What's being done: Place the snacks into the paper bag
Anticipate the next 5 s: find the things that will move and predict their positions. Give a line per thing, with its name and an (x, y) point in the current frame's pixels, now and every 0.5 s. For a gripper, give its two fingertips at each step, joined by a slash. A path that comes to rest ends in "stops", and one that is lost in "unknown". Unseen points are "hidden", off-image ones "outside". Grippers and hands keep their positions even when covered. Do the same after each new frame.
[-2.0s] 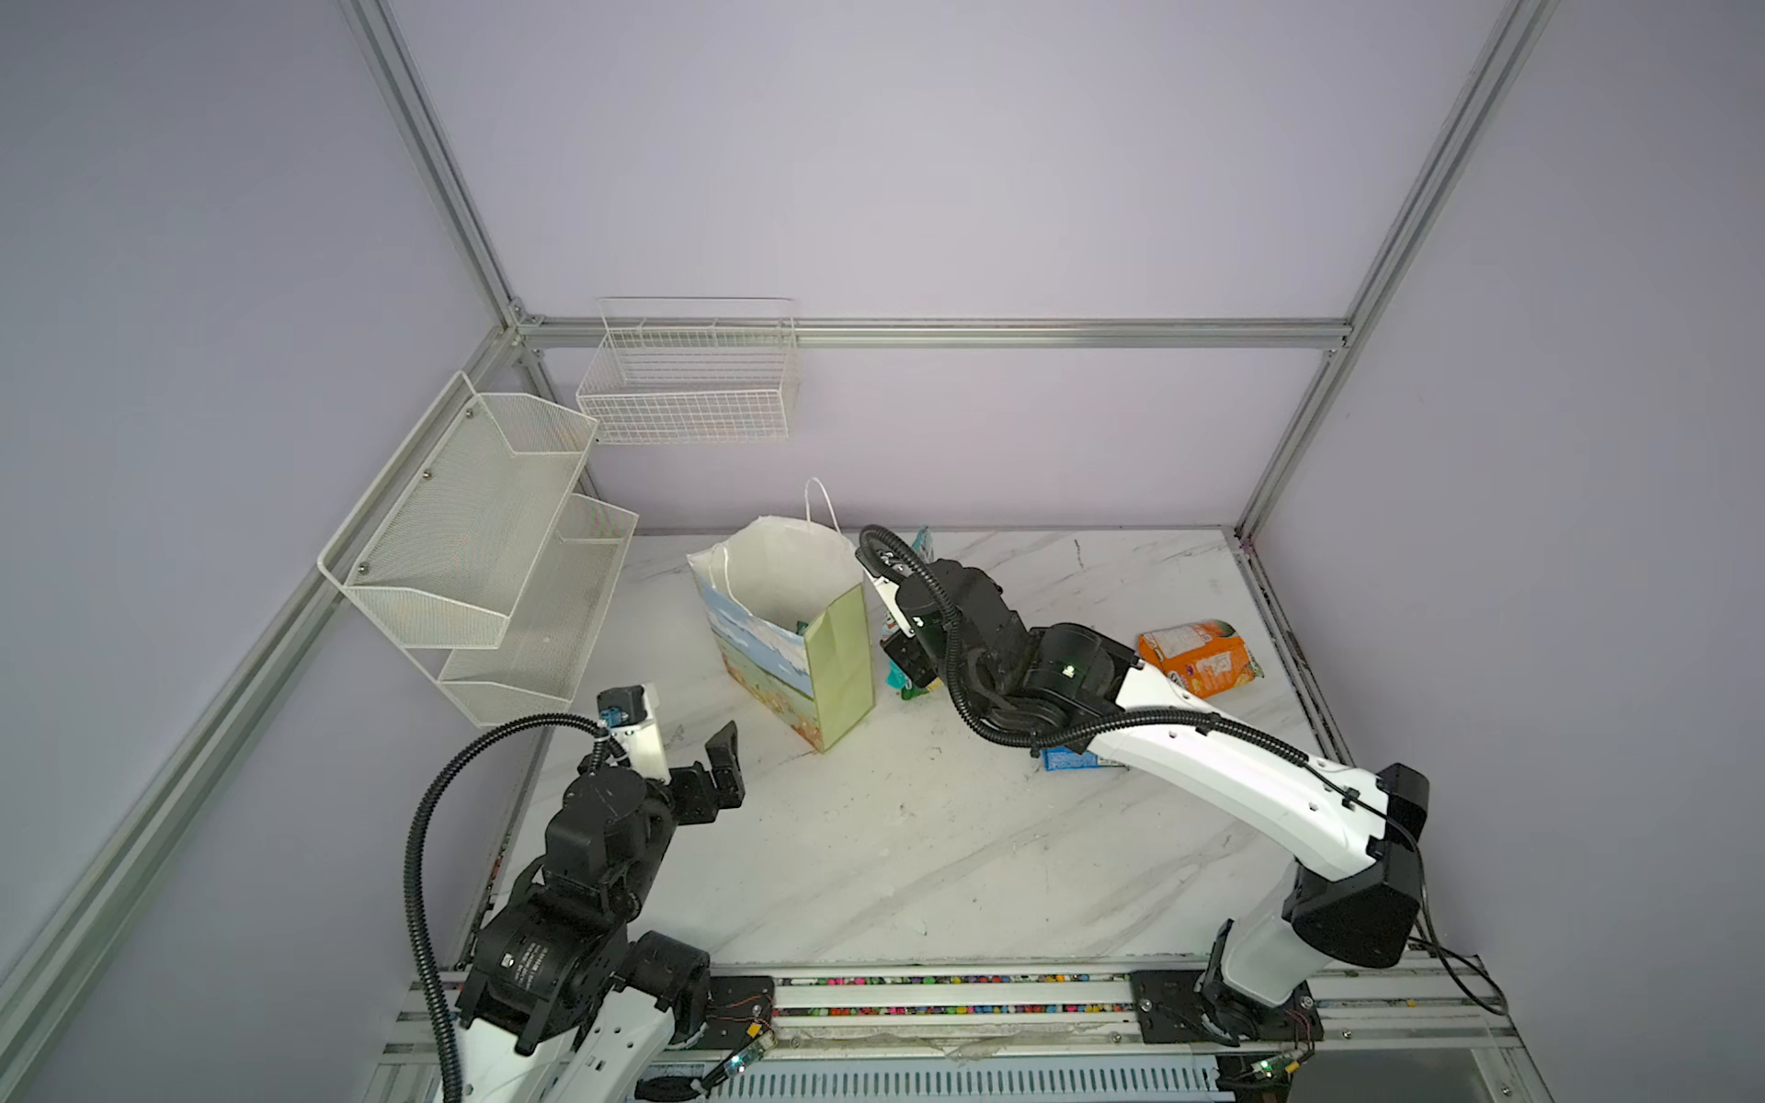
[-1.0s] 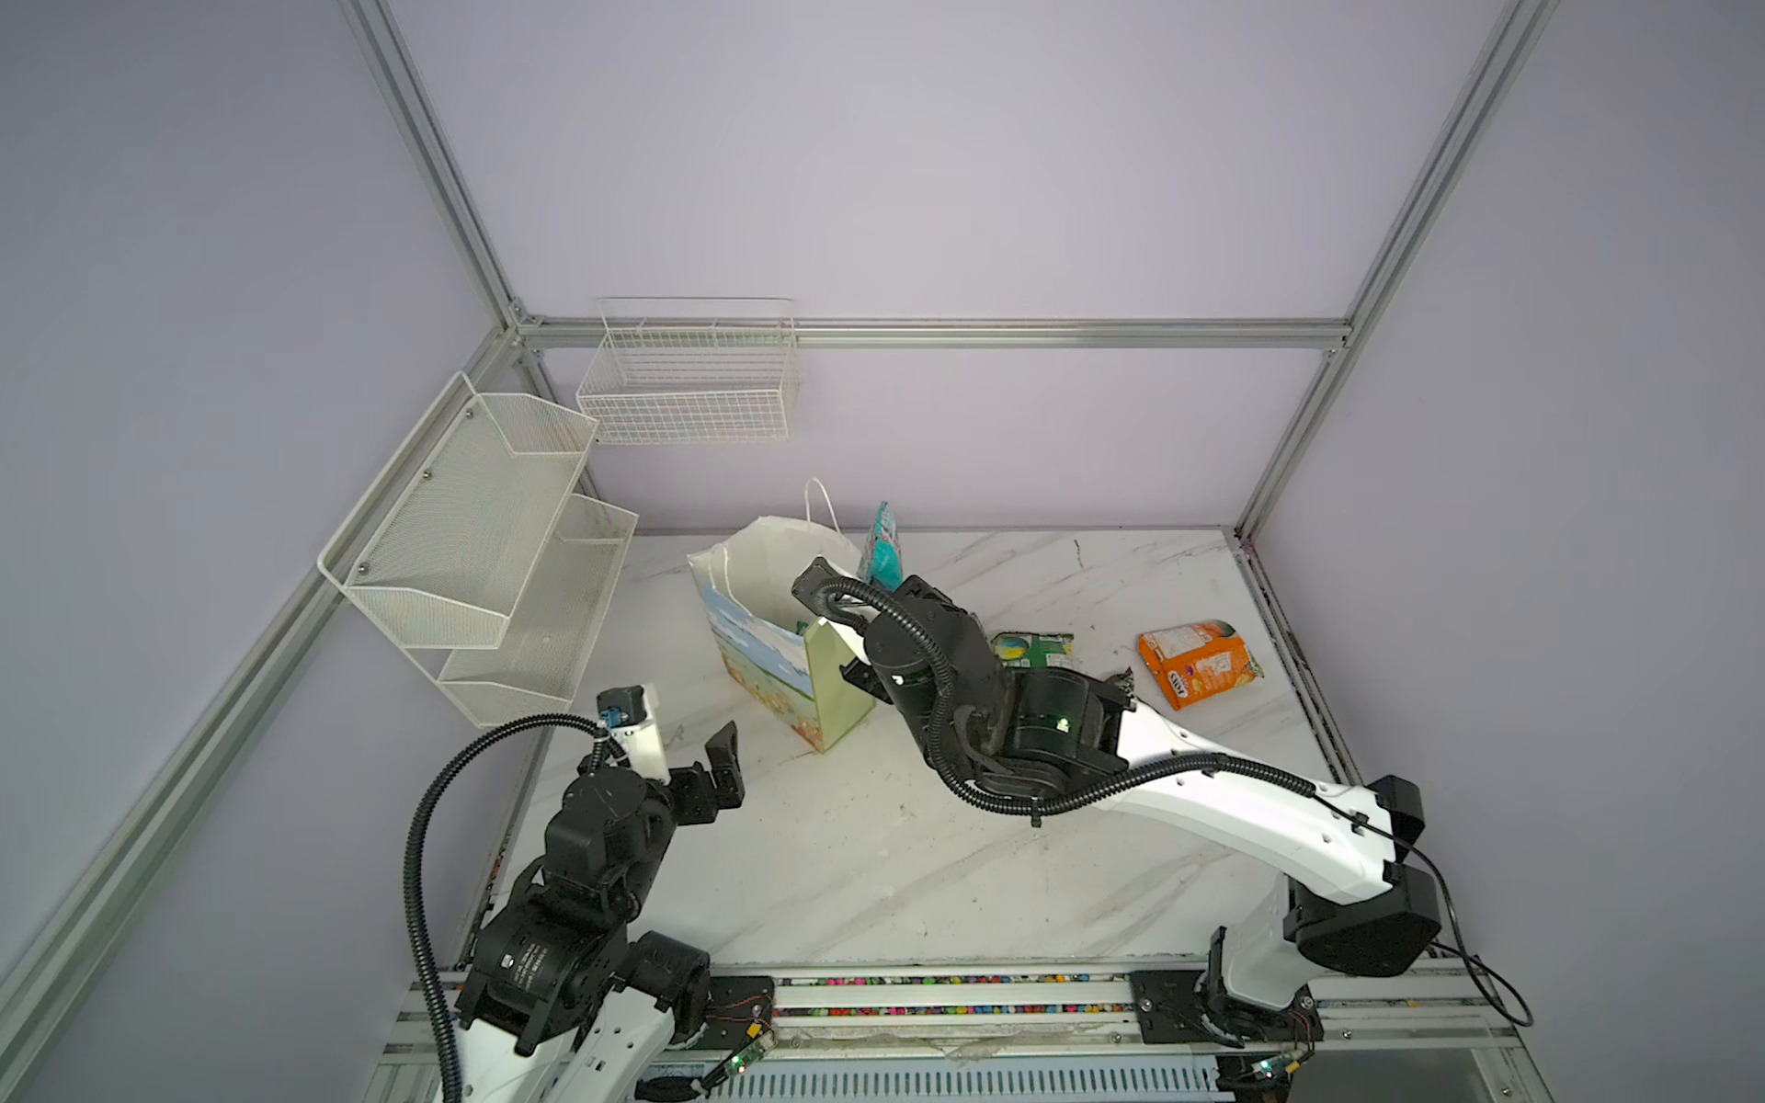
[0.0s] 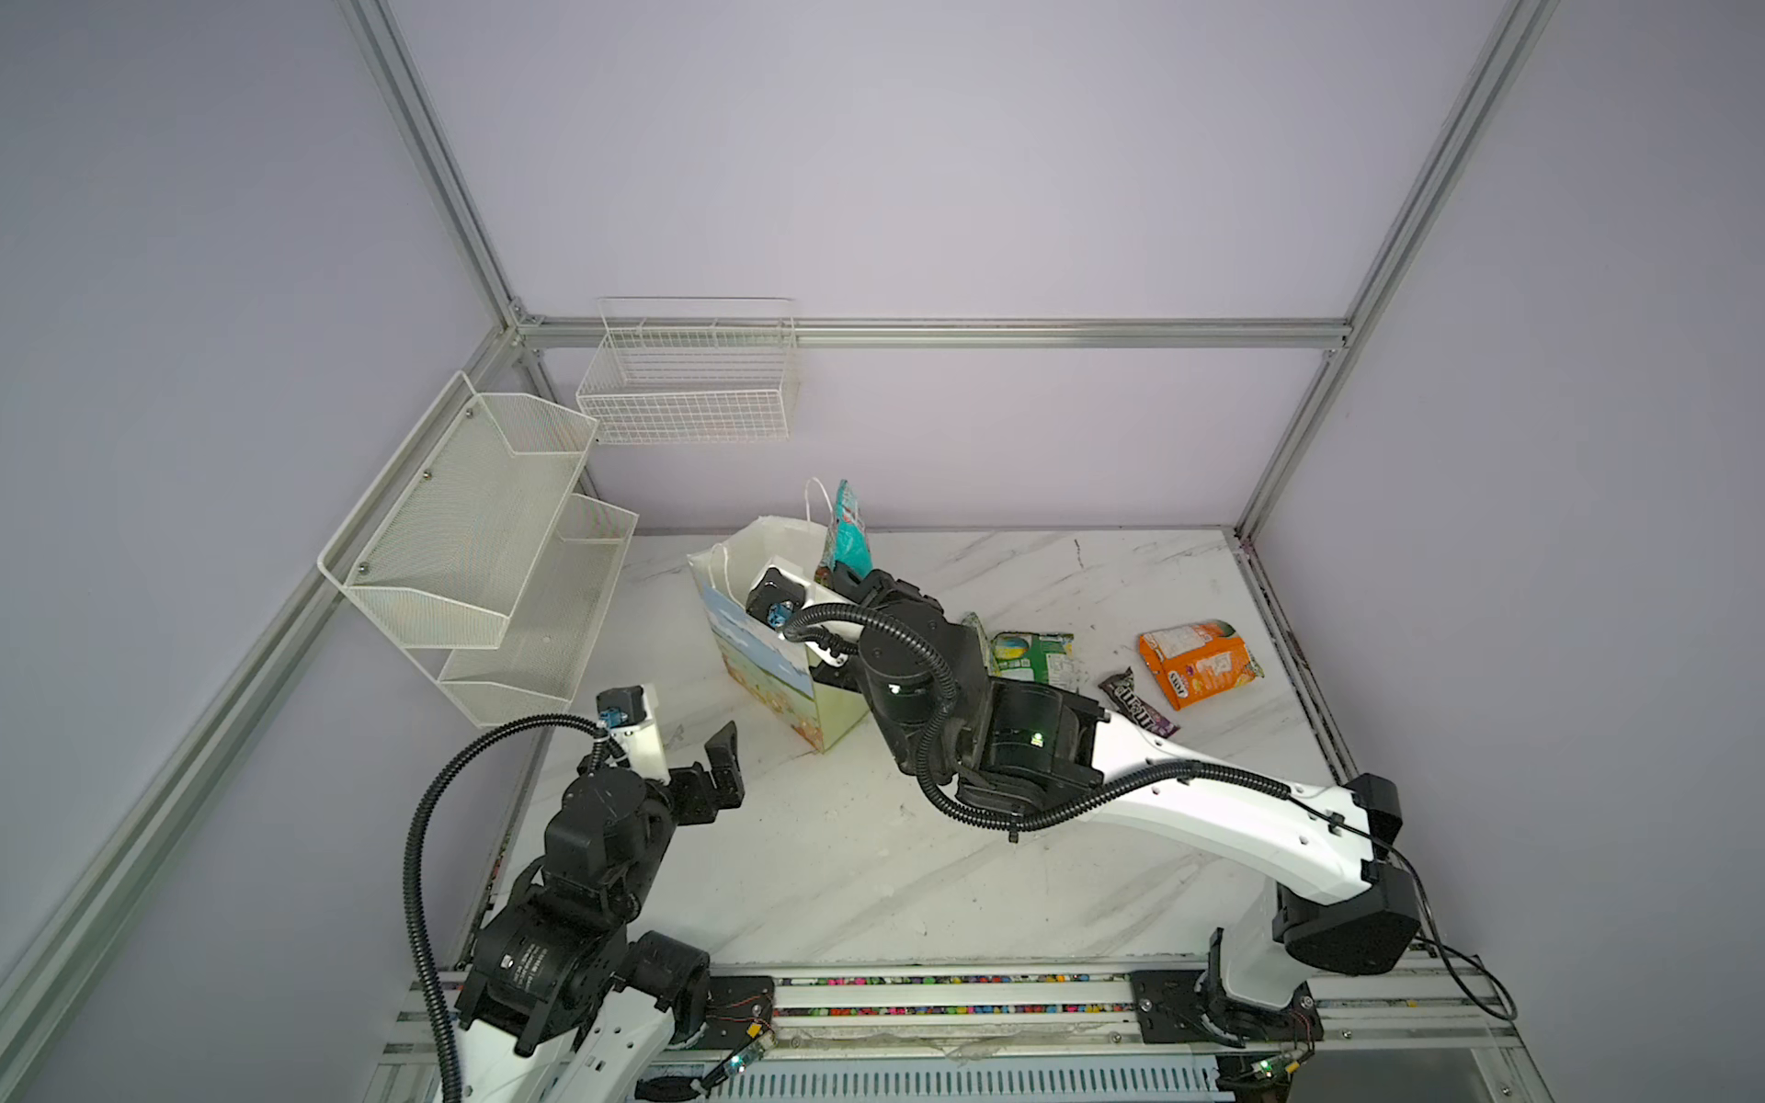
teal snack pouch: (847, 560) (816, 551) (813, 546) (794, 546) (785, 541) (781, 536) (780, 526) (776, 523) (773, 538) stops
robot's right gripper: (831, 571)/(833, 568) (802, 566)/(804, 563) (800, 549)/(802, 546) (785, 543)/(787, 540) (774, 531)/(775, 529) (767, 532)/(769, 530) (769, 517)/(771, 514) (768, 508)/(769, 506) (767, 523)/(767, 521) stops

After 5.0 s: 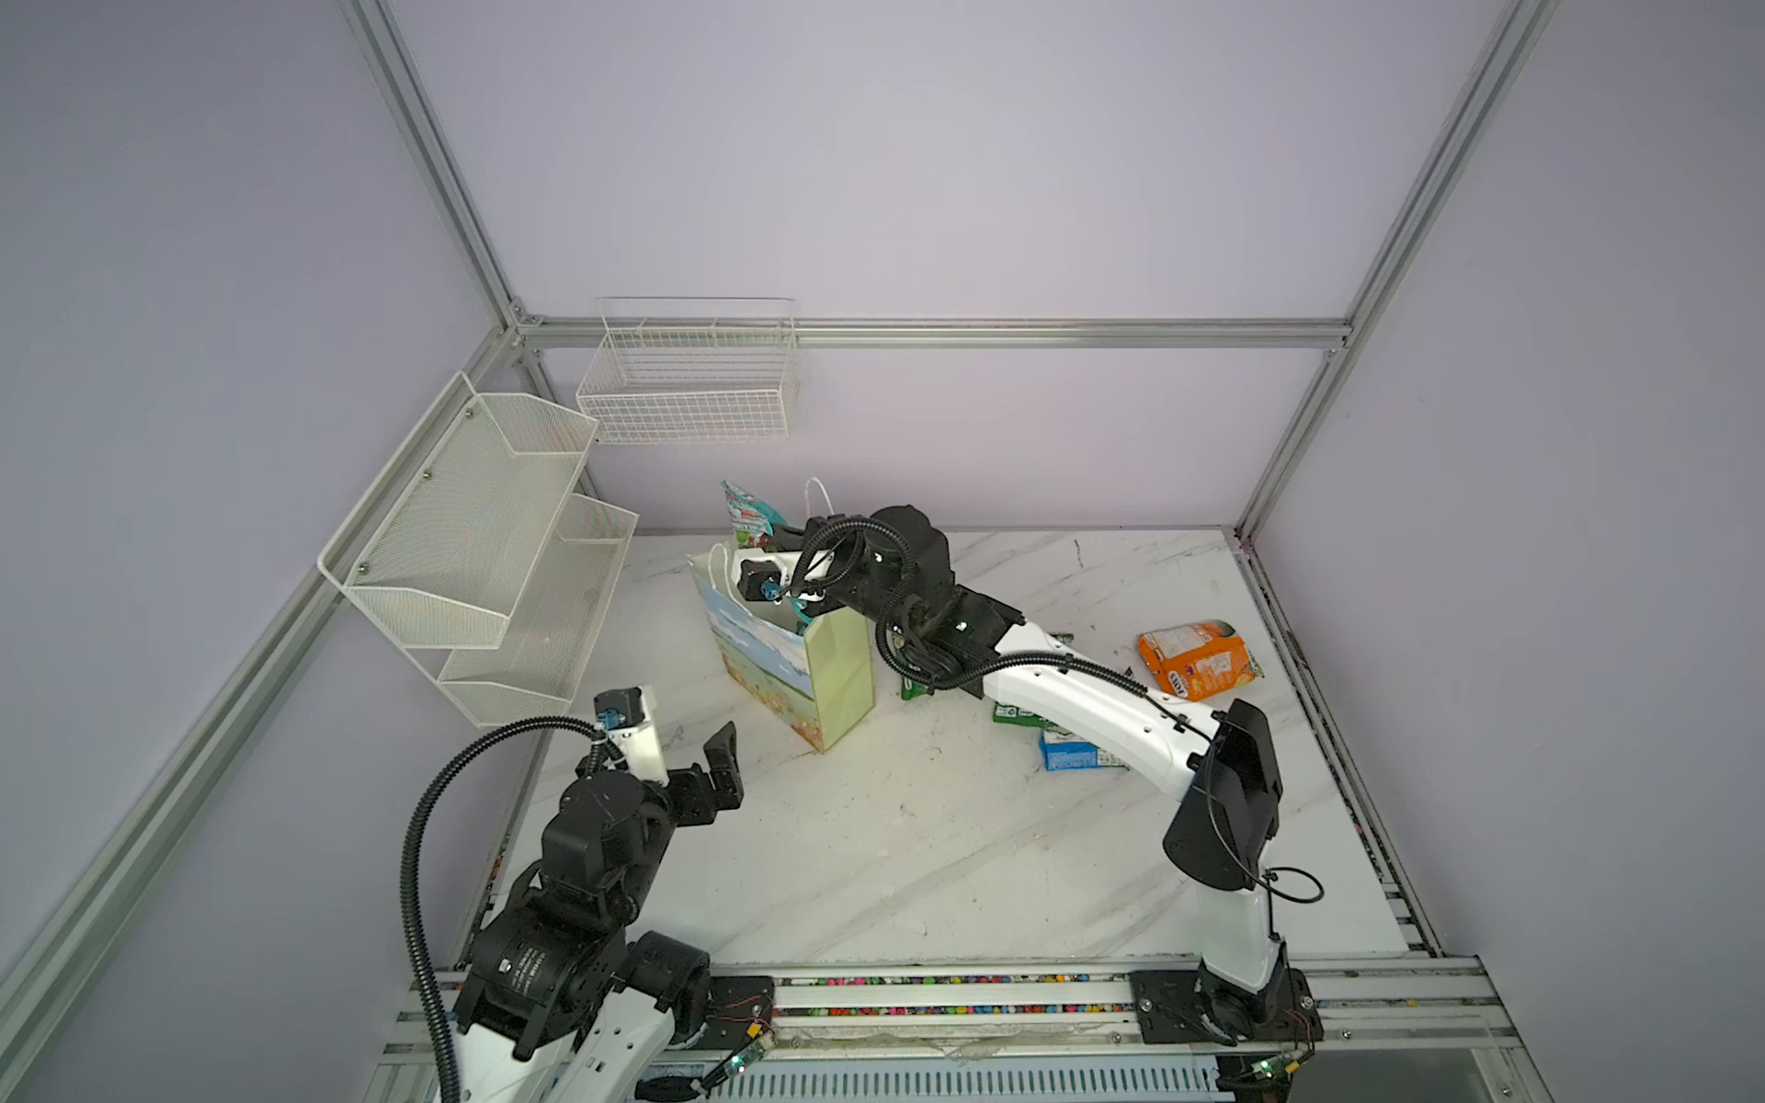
teal snack pouch: (772, 551) (769, 553) (769, 560) (769, 563) (777, 586) (790, 621) stops
robot's left gripper: (648, 735)/(733, 727) (647, 735)/(733, 727) (647, 735)/(733, 727) (647, 735)/(733, 727) (647, 735)/(732, 727) (646, 735)/(732, 727) (646, 735)/(732, 727) (683, 730)/(762, 730) (777, 689)/(851, 705) (880, 691)/(954, 716) (927, 684)/(999, 699)
robot's right gripper: (768, 532)/(768, 529) (766, 535)/(766, 532) (766, 541)/(767, 538) (764, 543)/(764, 540) (758, 551)/(766, 519) (761, 540)/(788, 488) (764, 505)/(826, 434) (819, 502)/(894, 451) (948, 491)/(1023, 479) (1020, 524)/(1088, 531) (1060, 547)/(1128, 560)

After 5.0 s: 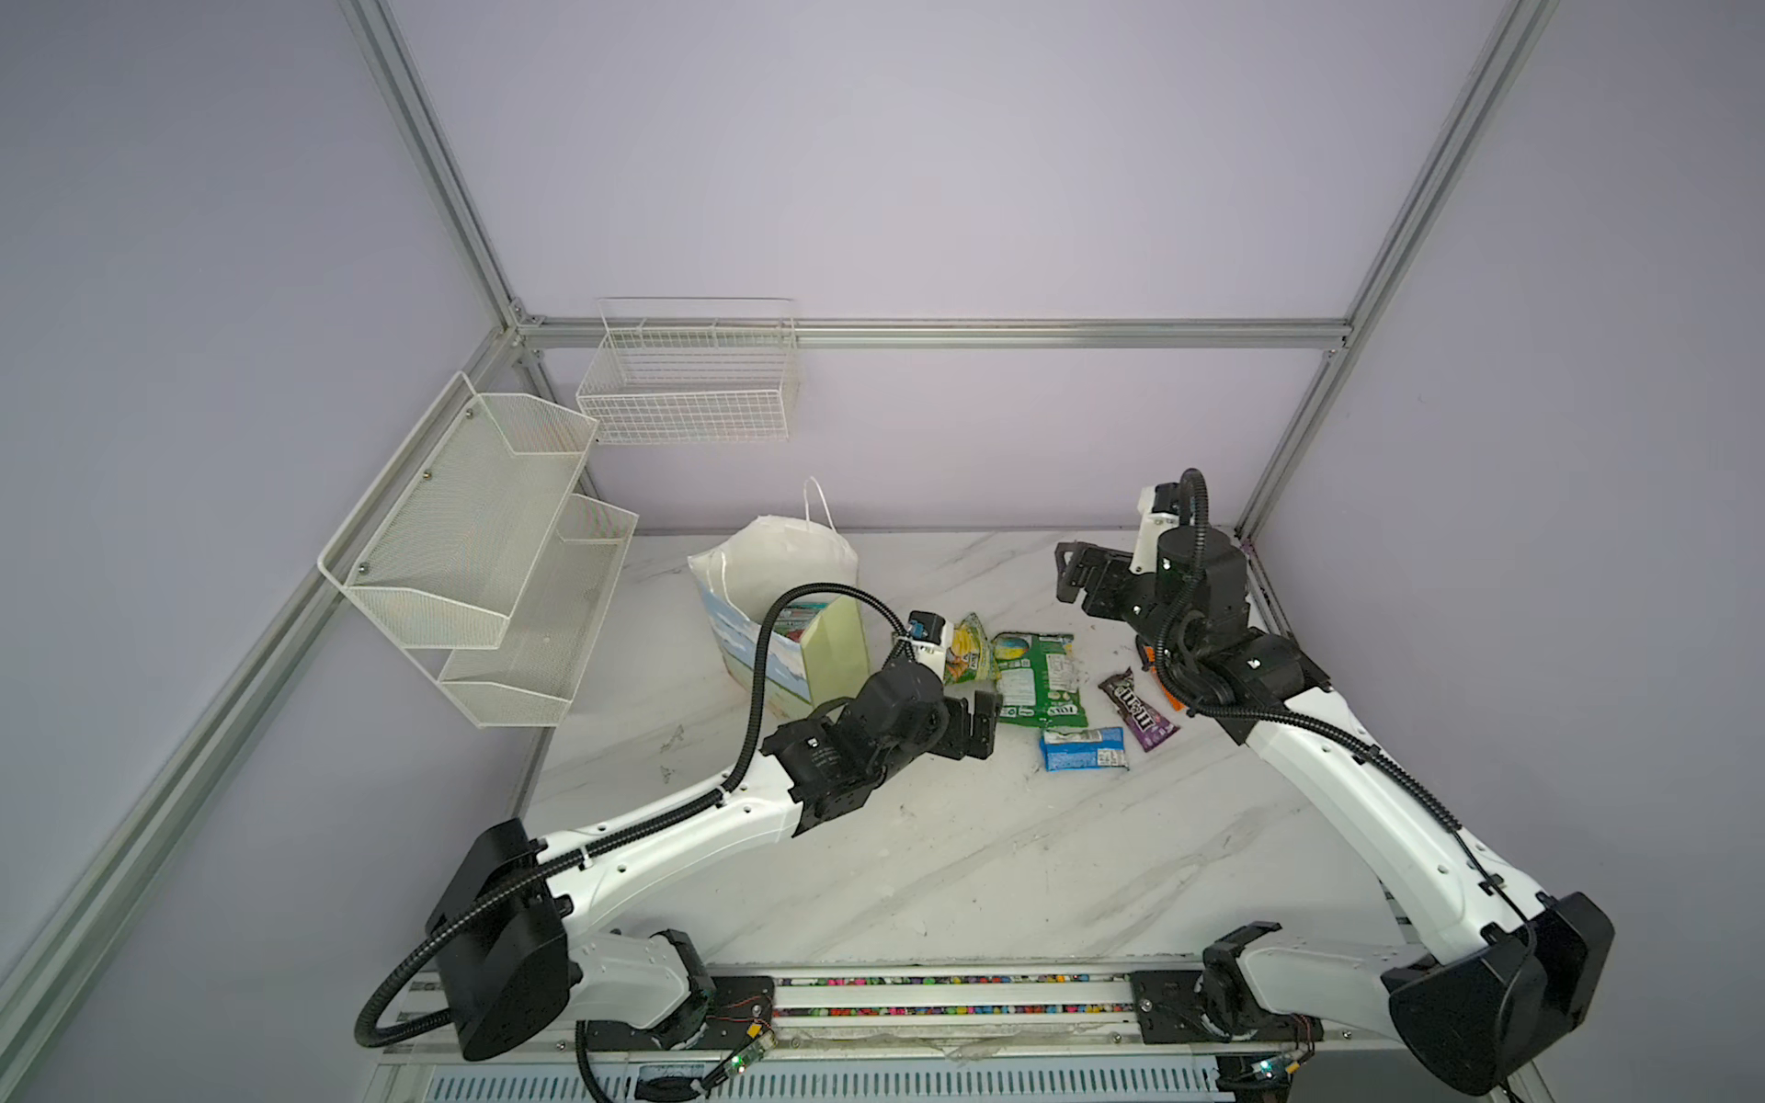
robot's left gripper: (927, 684)/(999, 699) (927, 673)/(986, 660) (928, 684)/(974, 657) (928, 697)/(968, 667) (929, 709)/(962, 677) (935, 699)/(963, 667) (949, 686)/(966, 666) (954, 685)/(960, 678) (955, 682)/(957, 681) (967, 670)/(969, 669) (978, 653)/(980, 652)
robot's right gripper: (1060, 547)/(1128, 560) (1101, 565)/(1168, 586) (1099, 584)/(1165, 604) (1094, 591)/(1156, 609) (1093, 594)/(1153, 612) (1099, 596)/(1158, 613) (1105, 594)/(1163, 611) stops

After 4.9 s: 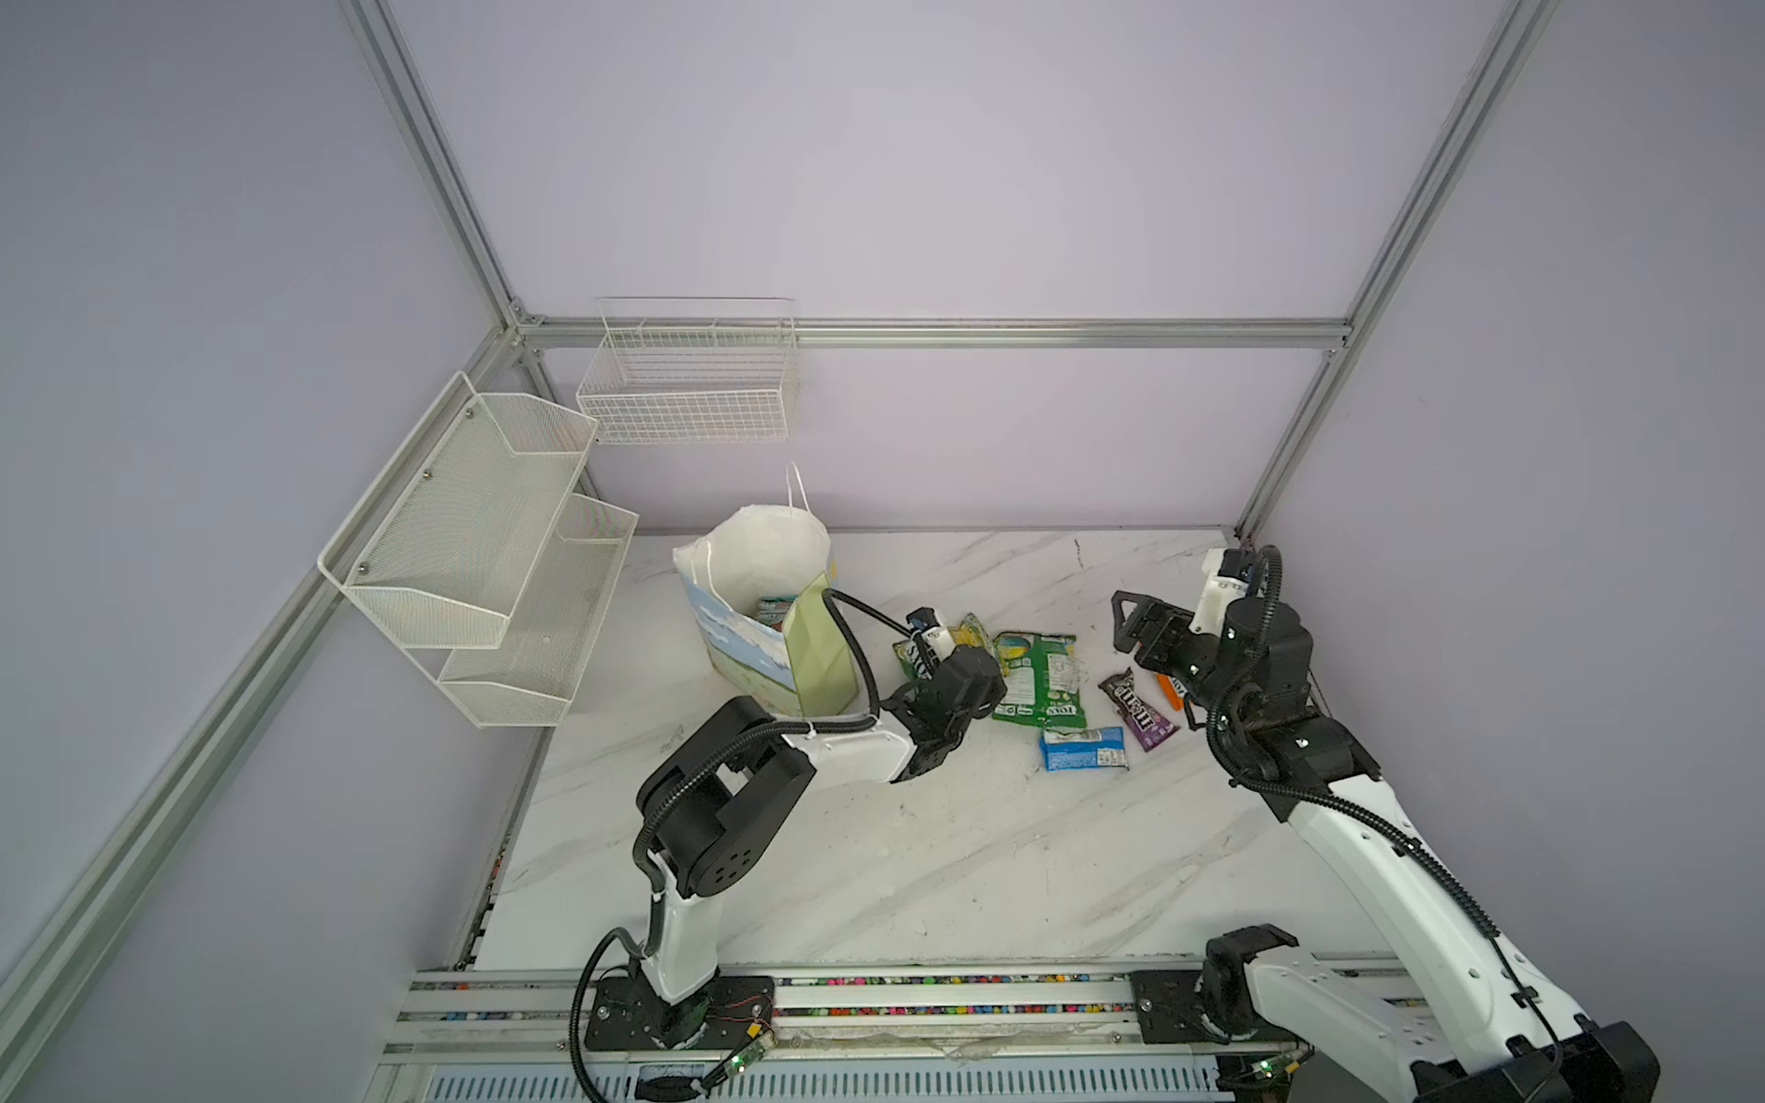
yellow-green snack packet: (943, 654) (940, 651) (943, 655) (943, 656) (943, 656) (943, 654) (946, 646) (949, 637) (952, 620) (927, 587) (871, 563)
robot's left gripper: (978, 657)/(979, 656) (940, 663)/(992, 635) (904, 704)/(942, 669) (916, 704)/(943, 676) (927, 698)/(934, 691) (931, 685)/(933, 684) (954, 641)/(956, 641) (963, 586)/(966, 586) (971, 547)/(974, 548) (952, 499)/(955, 500) (887, 461)/(890, 461)
robot's right gripper: (1117, 595)/(1171, 613) (1115, 603)/(1169, 622) (1110, 614)/(1163, 632) (1108, 615)/(1161, 633) (1108, 615)/(1161, 633) (1108, 615)/(1161, 633) (1113, 614)/(1165, 632) (1113, 625)/(1164, 643) (1111, 628)/(1163, 646) (1104, 634)/(1153, 651) (1090, 639)/(1134, 652)

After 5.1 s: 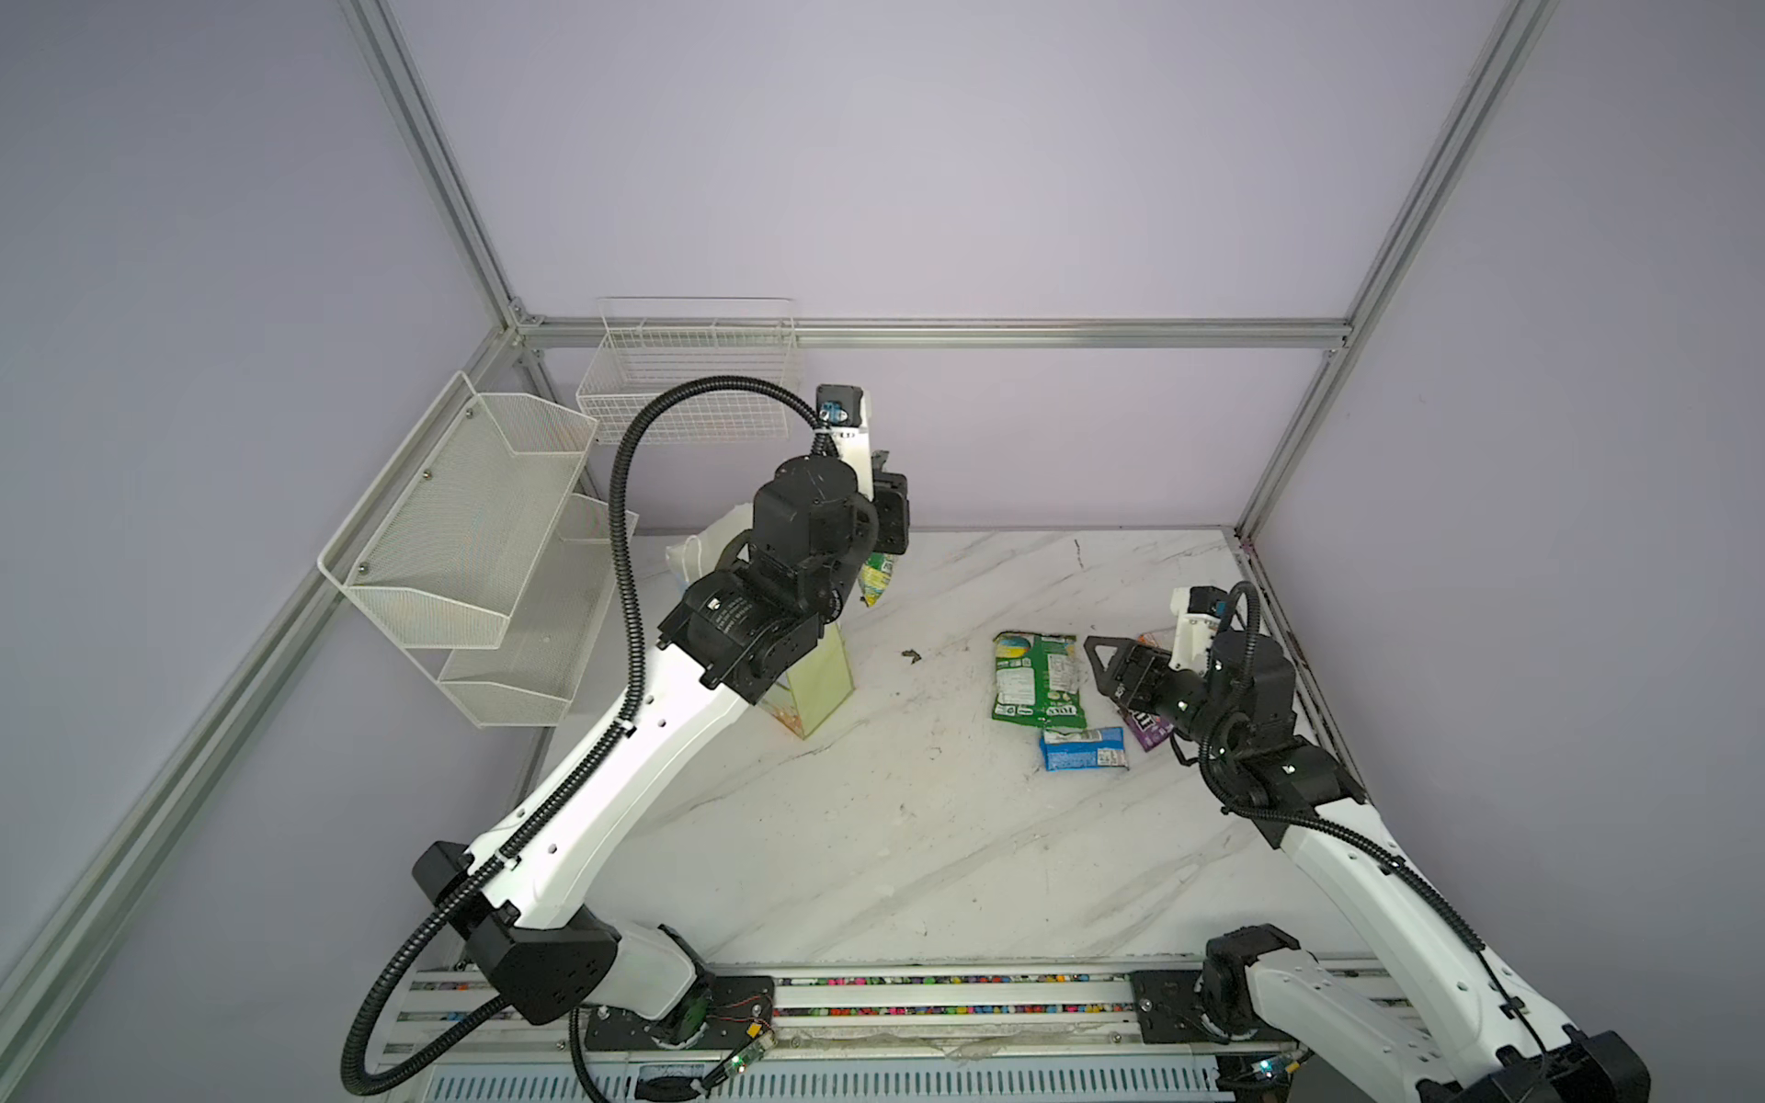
yellow-green snack packet: (863, 560) (807, 543) (761, 529) (731, 532) (728, 549) (731, 559) (736, 567) (739, 573) (752, 620) (753, 623) hidden
robot's left gripper: (875, 460)/(879, 461) (797, 434)/(800, 434) (731, 423)/(734, 422) (693, 430)/(696, 429) (689, 457)/(692, 456) (693, 470)/(696, 469) (696, 477)/(699, 475) (700, 475)/(703, 474) (657, 475)/(737, 436) (663, 474)/(753, 445) (745, 500)/(846, 505)

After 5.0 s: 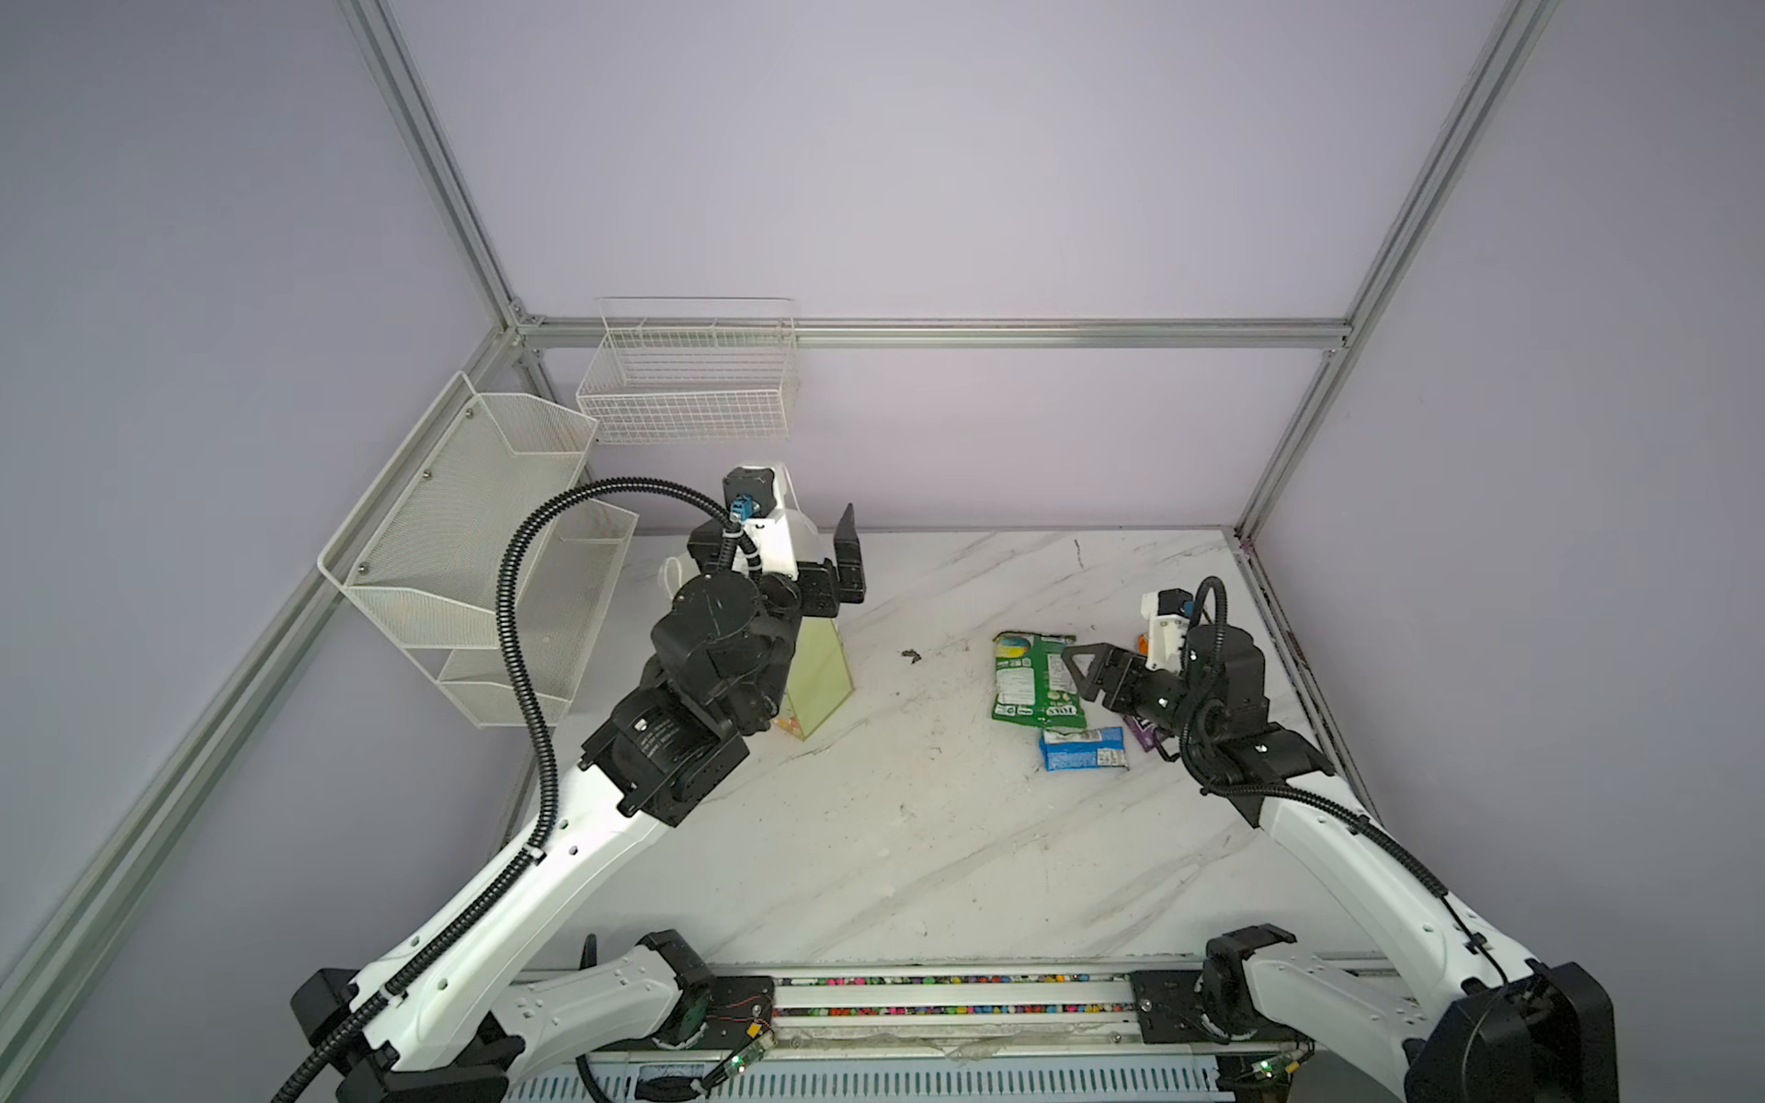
green and white snack packet: (1037, 678) (1037, 678) (1037, 678) (1037, 678) (1037, 678) (1037, 678) (1037, 678) (1033, 677) (1029, 676) (1057, 668) (1092, 662)
robot's left gripper: (750, 503)/(850, 509) (846, 560)/(940, 595) (900, 623)/(984, 667) (903, 666)/(982, 705) (898, 712)/(972, 746) (885, 732)/(959, 763) (881, 736)/(954, 765) (873, 743)/(946, 770) (870, 748)/(943, 775) stops
robot's right gripper: (1065, 652)/(1106, 663) (1062, 653)/(1103, 665) (1060, 653)/(1103, 668) (1058, 663)/(1100, 680) (1072, 672)/(1108, 692) (1063, 698)/(1095, 716) (1062, 704)/(1090, 718) (1056, 709)/(1076, 719) (1065, 713)/(1067, 714) (1080, 675)/(1082, 676) (1074, 611)/(1076, 611)

